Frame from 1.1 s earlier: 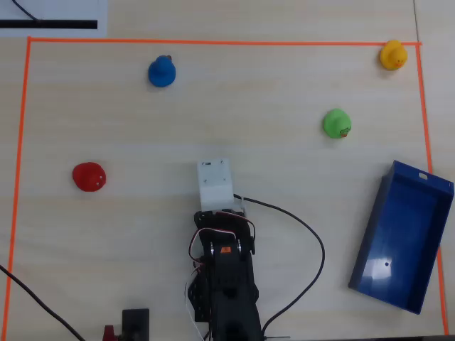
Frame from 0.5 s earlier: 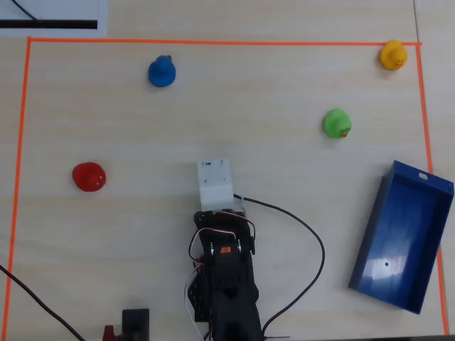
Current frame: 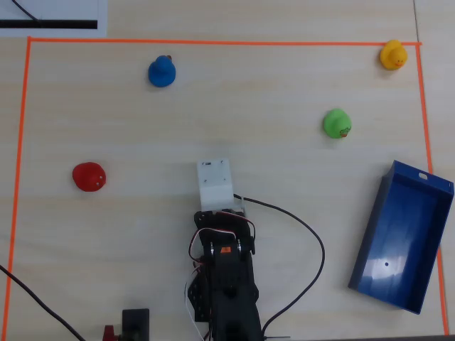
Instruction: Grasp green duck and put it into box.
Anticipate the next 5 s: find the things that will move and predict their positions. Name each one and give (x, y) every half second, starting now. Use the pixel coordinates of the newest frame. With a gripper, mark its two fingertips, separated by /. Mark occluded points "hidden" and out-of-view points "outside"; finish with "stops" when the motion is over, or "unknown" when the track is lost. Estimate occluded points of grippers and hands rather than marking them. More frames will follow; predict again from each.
green rubber duck: (337, 124) (337, 124) (337, 124) (337, 124) (337, 124) (337, 124) (337, 124) (337, 124) (337, 124) (345, 120) (365, 112)
gripper: (212, 214)/(229, 214) (212, 214)/(229, 214) (212, 214)/(229, 214) (212, 214)/(229, 214) (212, 214)/(231, 214) (222, 191)/(234, 193) (345, 77)/(368, 100) (365, 114)/(388, 140) (349, 129)/(372, 153) (346, 130)/(359, 142) (368, 115)/(375, 125)

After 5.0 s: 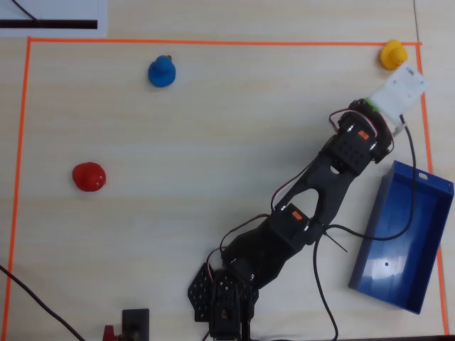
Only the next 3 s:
green rubber duck: (365, 112) hidden hidden hidden hidden (412, 220) (412, 220)
gripper: (368, 115)/(375, 125) (433, 203)/(436, 216) (404, 221)/(406, 233) (416, 221)/(425, 249) (360, 118)/(370, 134) (207, 180)/(207, 180) (210, 213)/(210, 213)

